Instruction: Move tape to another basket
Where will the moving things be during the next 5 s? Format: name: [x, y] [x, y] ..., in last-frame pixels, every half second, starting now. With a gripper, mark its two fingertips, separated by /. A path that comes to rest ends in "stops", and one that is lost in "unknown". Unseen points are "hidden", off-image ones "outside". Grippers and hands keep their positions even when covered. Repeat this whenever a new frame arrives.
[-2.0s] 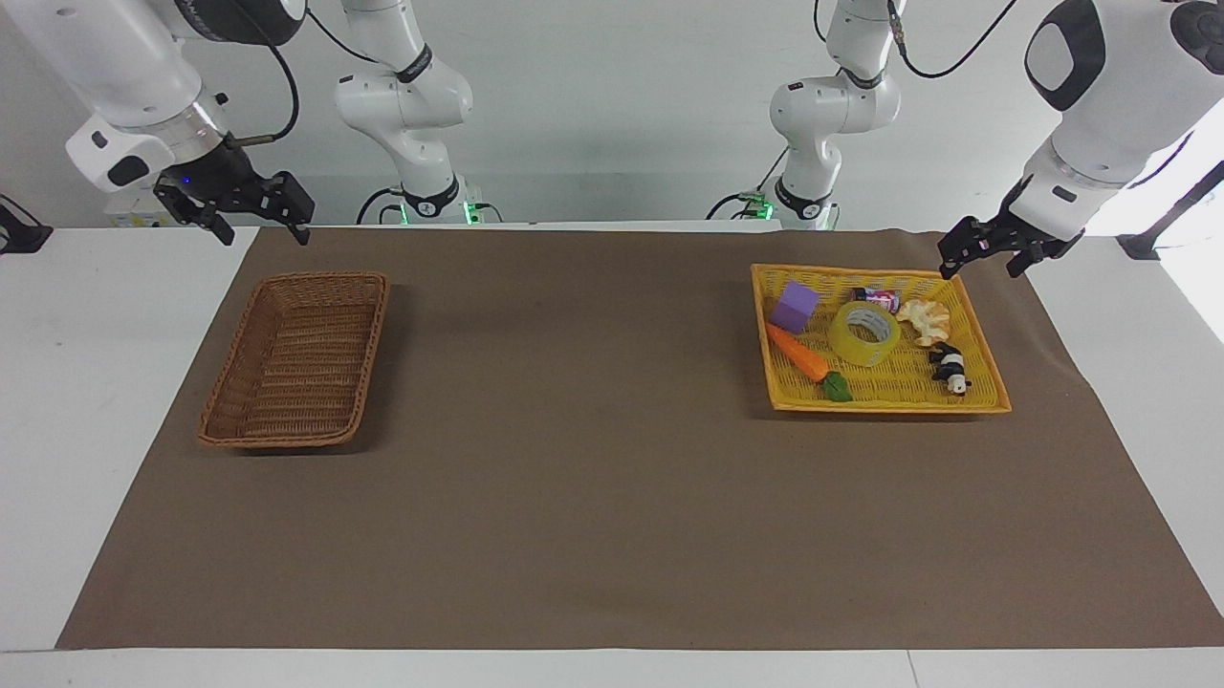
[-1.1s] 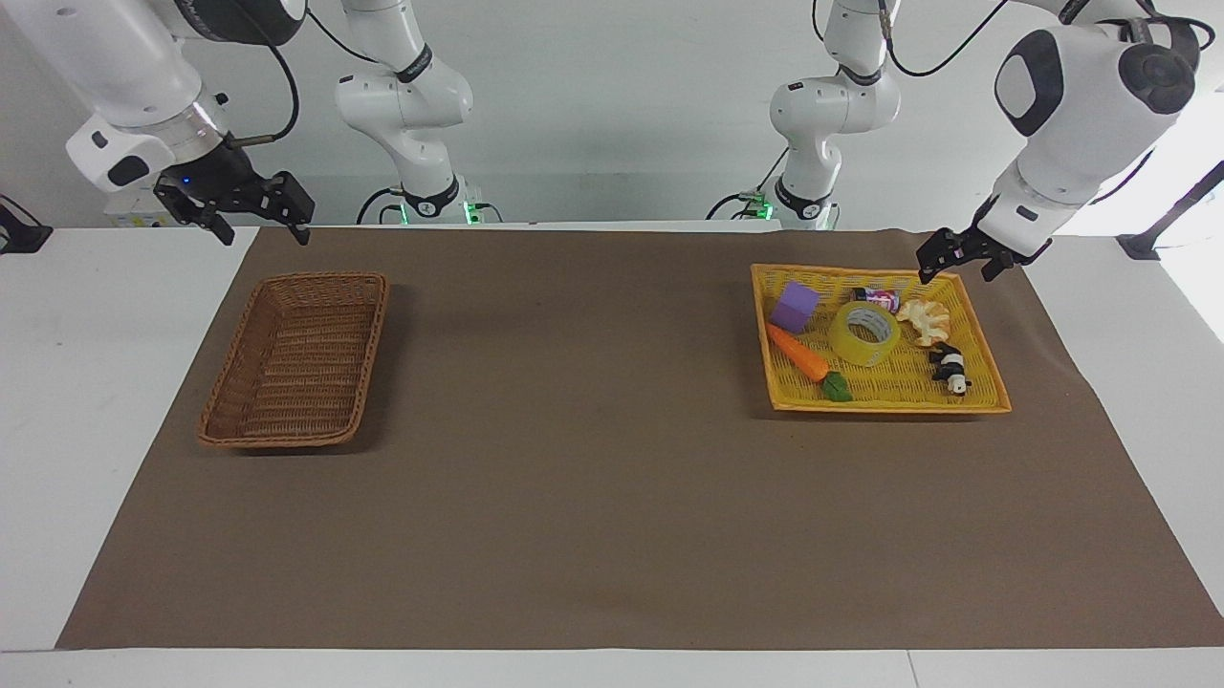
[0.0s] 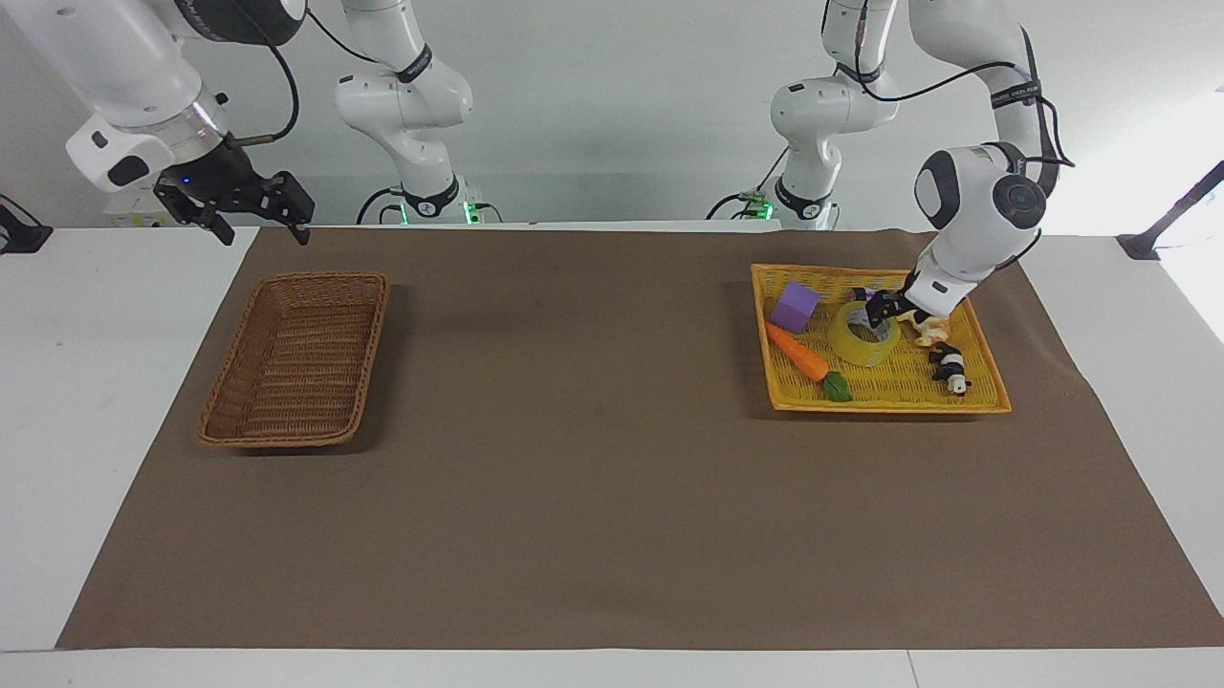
yellow tape roll: [865, 333] [865, 333] [864, 333] [863, 333] [859, 327] [891, 327] [810, 318] [722, 298] [690, 285] [675, 277] [673, 273]
robot's left gripper: [875, 325]/[916, 321] [875, 328]/[906, 325] [867, 329]/[896, 327] [867, 331]/[887, 330] [873, 333]/[884, 332] [907, 332]/[919, 331] [835, 327]/[847, 326] [731, 305]/[742, 305] [710, 296]/[721, 296] [693, 287]/[704, 288] [688, 285]/[700, 286]
robot's right gripper: [233, 239]/[303, 239] [233, 239]/[303, 239] [233, 239]/[303, 239] [233, 239]/[303, 239] [233, 239]/[303, 239] [233, 239]/[303, 239] [233, 239]/[303, 239] [239, 242]/[309, 238] [376, 256]/[420, 217] [553, 282]/[583, 240] [616, 282]/[647, 248]

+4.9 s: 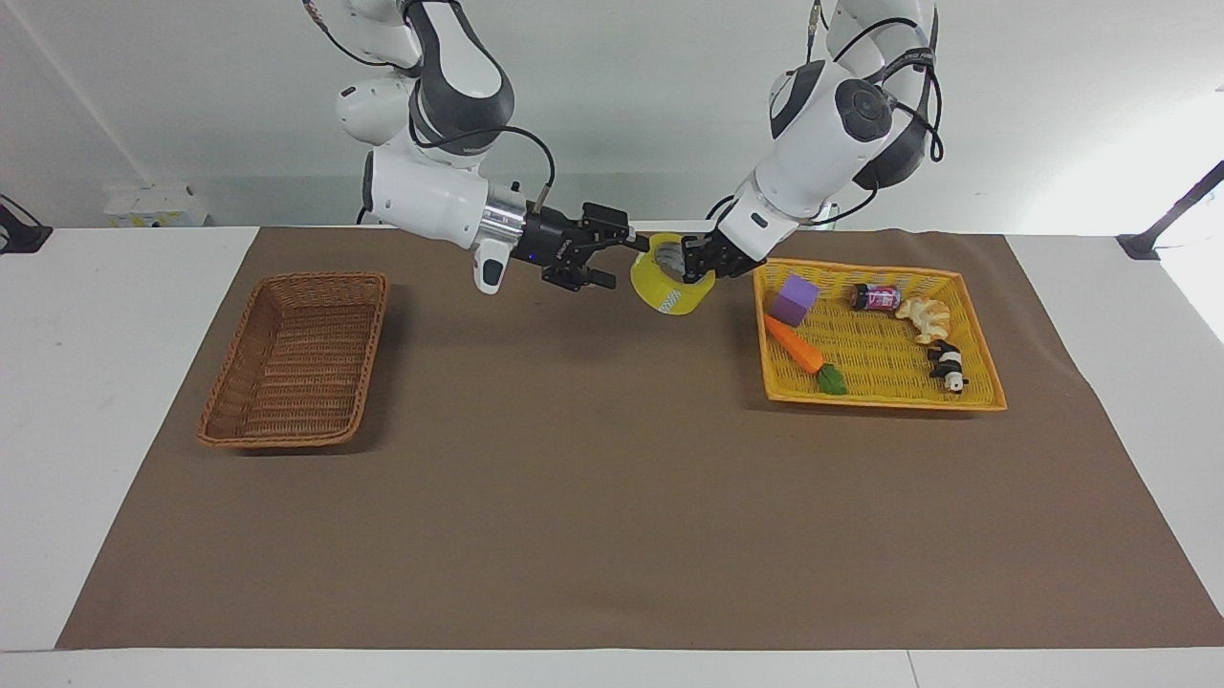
yellow tape roll: [673, 273] [673, 273] [673, 273] [673, 274] [673, 275] [634, 289] [504, 307] [355, 321] [318, 336] stops
robot's left gripper: [688, 285]/[700, 286] [688, 285]/[700, 286] [688, 285]/[700, 286] [690, 285]/[702, 286] [687, 283]/[705, 283] [745, 276]/[794, 272] [918, 302]/[967, 294] [976, 293]/[1022, 282] [966, 279]/[1022, 271] stops
robot's right gripper: [616, 281]/[647, 248] [624, 279]/[655, 248] [633, 274]/[664, 242] [643, 271]/[662, 252] [642, 271]/[660, 253] [634, 276]/[653, 257] [480, 312]/[495, 296] [308, 314]/[320, 298] [302, 337]/[312, 321] stops

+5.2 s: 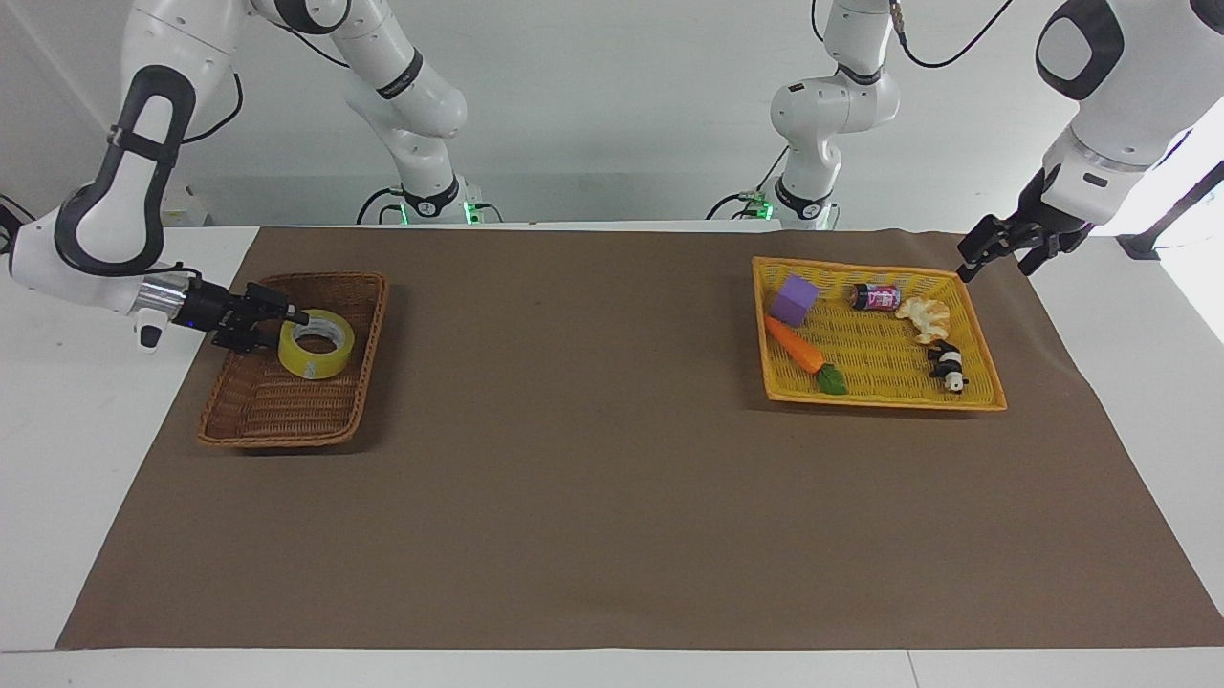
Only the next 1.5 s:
robot's right gripper: [286, 345]/[307, 322] [253, 357]/[289, 325] [239, 318]/[298, 290] [243, 244]/[313, 237]

